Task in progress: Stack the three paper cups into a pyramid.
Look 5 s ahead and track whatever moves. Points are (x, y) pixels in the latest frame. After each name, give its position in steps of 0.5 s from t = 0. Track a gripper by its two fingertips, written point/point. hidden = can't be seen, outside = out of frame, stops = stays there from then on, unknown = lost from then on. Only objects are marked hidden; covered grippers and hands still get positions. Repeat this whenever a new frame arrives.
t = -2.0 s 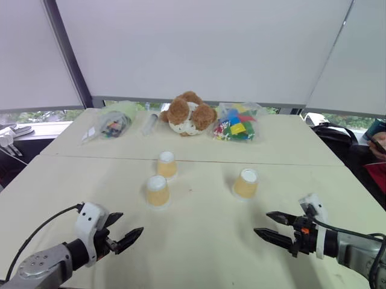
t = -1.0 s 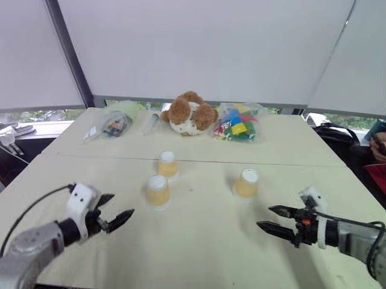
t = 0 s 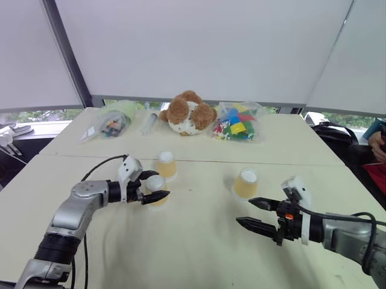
yellow and white paper cup: (157, 193) (164, 193) (197, 211) (206, 219) stops
yellow and white paper cup: (166, 166) (168, 166) (169, 166) (171, 166) (172, 166) (172, 166) (173, 166) (174, 166) (173, 198) (177, 209) (179, 212)
left gripper: (170, 191)/(159, 173) (173, 188)/(163, 174) (206, 209)/(197, 190) (213, 221)/(206, 193) (172, 171)/(161, 152) (168, 162)/(153, 149) (179, 162)/(166, 148) (183, 163)/(171, 152) (181, 197)/(171, 179) (186, 209)/(177, 189) (189, 212)/(179, 192)
right gripper: (235, 219)/(248, 200) (235, 219)/(248, 200) (238, 221)/(252, 203) (242, 223)/(256, 206) (243, 217)/(257, 200) (250, 200)/(265, 184) (256, 204)/(273, 188) (259, 205)/(277, 190) (262, 205)/(280, 190) (261, 207)/(278, 191) (259, 205)/(276, 189)

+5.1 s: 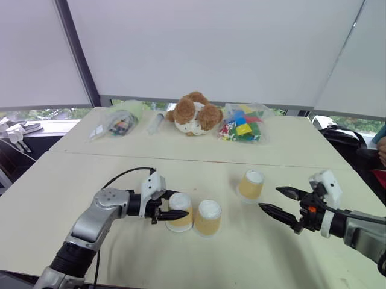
yellow and white paper cup: (250, 186) (250, 186) (250, 186) (248, 178) (244, 164) (211, 180) (197, 199) (194, 198) stops
left gripper: (189, 213)/(180, 193) (187, 216)/(180, 190) (166, 211)/(159, 183) (162, 211)/(153, 184) (159, 213)/(150, 187) (154, 214)/(147, 187) (156, 221)/(148, 194) (159, 225)/(150, 197) (162, 226)/(152, 198) stops
right gripper: (258, 204)/(276, 188) (257, 201)/(275, 186) (253, 187)/(270, 176) (245, 176)/(260, 165) (239, 162)/(253, 149) (209, 180)/(217, 159) (193, 200)/(200, 176) (190, 199)/(197, 175) (191, 196)/(197, 172) (192, 192)/(197, 168) (194, 189)/(197, 165)

